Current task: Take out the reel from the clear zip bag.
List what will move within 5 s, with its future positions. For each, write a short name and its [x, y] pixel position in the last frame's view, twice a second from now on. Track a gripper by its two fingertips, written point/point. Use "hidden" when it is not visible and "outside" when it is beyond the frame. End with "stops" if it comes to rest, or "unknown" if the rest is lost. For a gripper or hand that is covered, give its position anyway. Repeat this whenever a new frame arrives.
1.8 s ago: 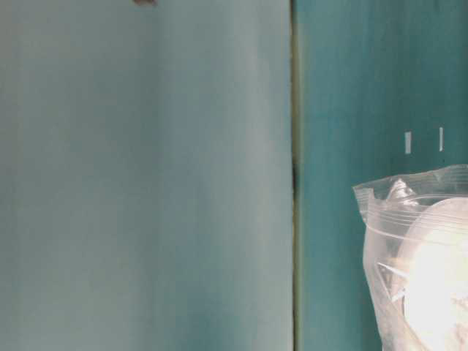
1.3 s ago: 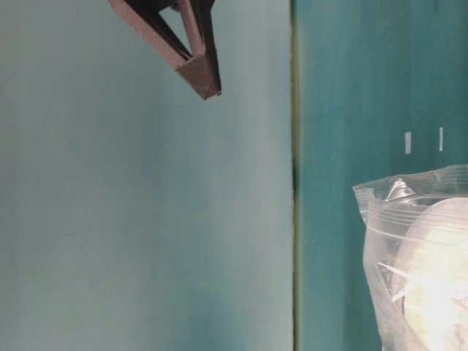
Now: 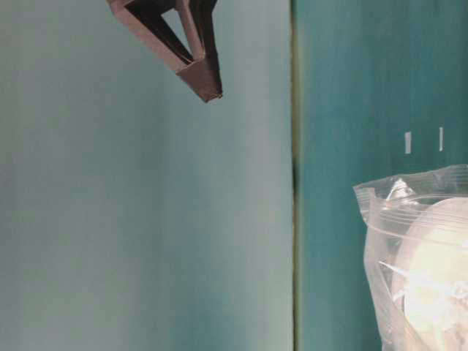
clear zip bag: [434, 278] [434, 278] [433, 277] [434, 276] [434, 276] [433, 285] [433, 290] [433, 287] stops
black robot gripper: [208, 101]/[220, 96] [226, 97]/[236, 91] [283, 98]/[296, 86] [355, 142]/[382, 108] [404, 186]/[430, 145] [420, 217]/[445, 175] [431, 240]/[455, 197] [422, 232]/[450, 189] [412, 224]/[444, 180] [432, 230]/[464, 184] [441, 239]/[463, 201]

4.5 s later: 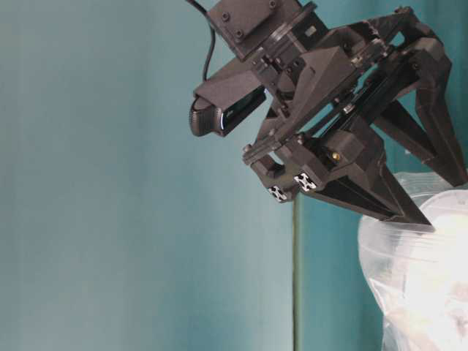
white plastic reel: [456, 289] [456, 292] [456, 295] [453, 257] [450, 202] [448, 135] [445, 83] [441, 58] [437, 33] [437, 28] [436, 27]
clear zip bag: [434, 284] [431, 286] [431, 284] [438, 275] [439, 270] [438, 268] [437, 266] [436, 264] [435, 262] [430, 257] [433, 258]
black robot gripper: [432, 230]/[464, 184] [441, 239]/[463, 201] [448, 224]/[453, 206] [444, 172]/[445, 155] outside outside outside outside outside outside outside

